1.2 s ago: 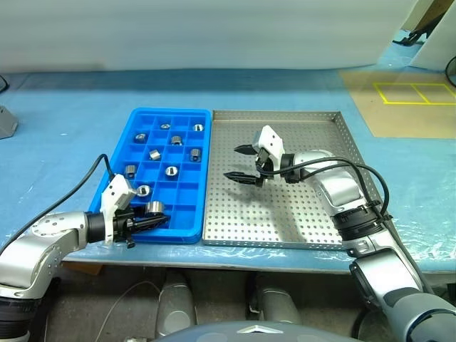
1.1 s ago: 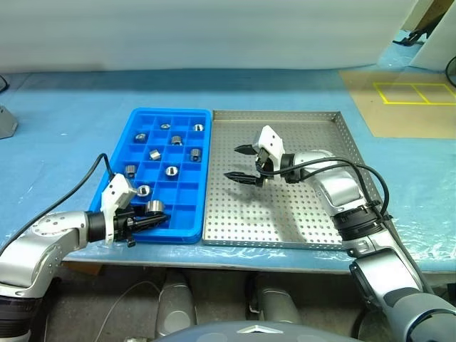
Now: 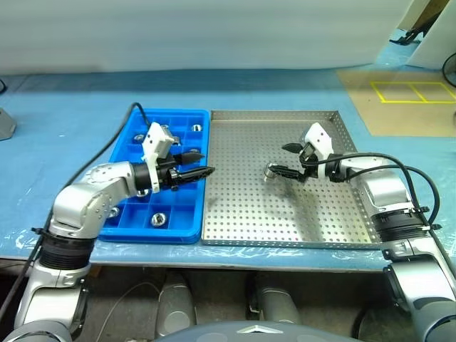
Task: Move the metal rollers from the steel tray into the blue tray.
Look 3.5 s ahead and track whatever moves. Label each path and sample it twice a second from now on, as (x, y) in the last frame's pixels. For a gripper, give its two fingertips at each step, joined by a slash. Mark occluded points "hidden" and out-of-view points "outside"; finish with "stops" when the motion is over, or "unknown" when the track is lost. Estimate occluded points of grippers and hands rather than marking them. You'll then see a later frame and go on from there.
shiny metal roller: (158, 219) (160, 221) (157, 221) (159, 219) (164, 217) (167, 215) stops
shiny metal roller: (271, 170) (270, 169) (269, 170) (241, 172) (196, 175) (191, 187) (197, 191) (200, 192)
left gripper: (215, 169)/(204, 155) (217, 169)/(207, 156) (213, 173)/(203, 158) (193, 176)/(183, 161) (165, 180)/(154, 165) (163, 179)/(150, 164) (174, 174)/(161, 158) (185, 167)/(173, 152)
right gripper: (268, 167)/(281, 148) (263, 177)/(276, 159) (261, 177)/(271, 164) (234, 180)/(241, 167) (190, 185)/(195, 169) (184, 195)/(189, 179) (206, 177)/(212, 160) (243, 161)/(252, 145)

